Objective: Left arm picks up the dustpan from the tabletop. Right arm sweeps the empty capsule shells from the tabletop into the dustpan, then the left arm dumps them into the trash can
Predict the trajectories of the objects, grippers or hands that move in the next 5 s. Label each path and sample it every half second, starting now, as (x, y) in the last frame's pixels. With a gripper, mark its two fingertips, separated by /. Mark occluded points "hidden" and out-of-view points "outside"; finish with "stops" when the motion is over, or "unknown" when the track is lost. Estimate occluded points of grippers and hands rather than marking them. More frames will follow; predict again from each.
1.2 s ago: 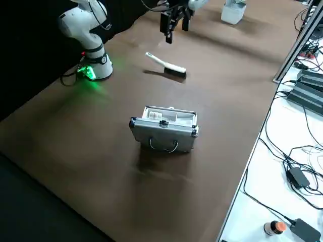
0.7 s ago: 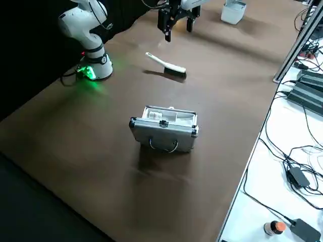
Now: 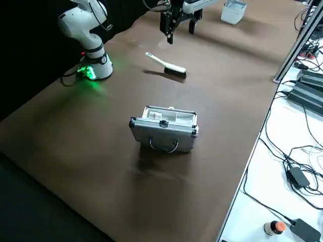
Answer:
robot's right gripper: (172, 42)/(191, 33) (170, 44)/(190, 35) (172, 40)/(190, 32) (171, 40)/(190, 32) (171, 40)/(191, 31) (170, 40)/(190, 31) (170, 40)/(190, 31) (175, 39)/(194, 29) (168, 49)/(188, 39) (167, 69)/(187, 60) (166, 73)/(187, 64)

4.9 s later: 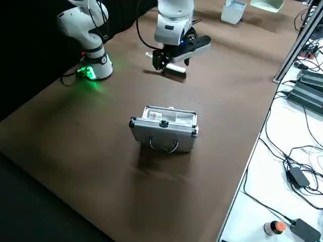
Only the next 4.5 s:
pale green dustpan: (267, 2) (266, 6) (265, 10) (264, 14) stops
robot's right gripper: (165, 73)/(186, 64) (168, 74)/(189, 65) (171, 75)/(191, 66) (177, 71)/(195, 62) (192, 58)/(206, 48) (196, 49)/(209, 40) (184, 45)/(200, 36) (182, 36)/(198, 27) (182, 33)/(198, 24) (186, 30)/(200, 21)

